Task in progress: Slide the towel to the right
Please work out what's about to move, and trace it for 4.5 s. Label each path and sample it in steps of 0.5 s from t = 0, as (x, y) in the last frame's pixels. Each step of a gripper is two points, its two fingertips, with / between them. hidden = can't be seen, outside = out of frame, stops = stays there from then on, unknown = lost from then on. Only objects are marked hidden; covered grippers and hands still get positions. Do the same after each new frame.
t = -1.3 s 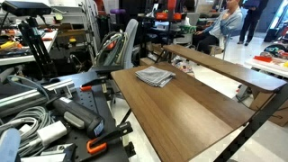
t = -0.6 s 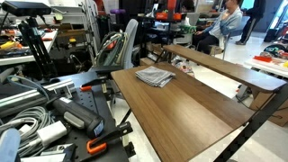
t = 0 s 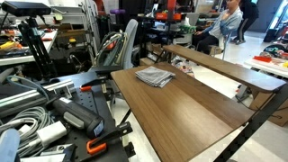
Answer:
folded gray towel: (155, 76) (155, 76) (155, 76) (155, 76) (156, 76) (156, 76) (157, 76) (165, 81) (176, 88) (190, 98)
gripper: outside (139, 26)/(130, 25) (146, 52)/(138, 47) (154, 62)/(146, 57) (158, 67)/(150, 63) (160, 75)/(153, 70) (162, 79)/(155, 74) (168, 82)/(160, 78) (181, 91)/(173, 85) (199, 105)/(190, 97)

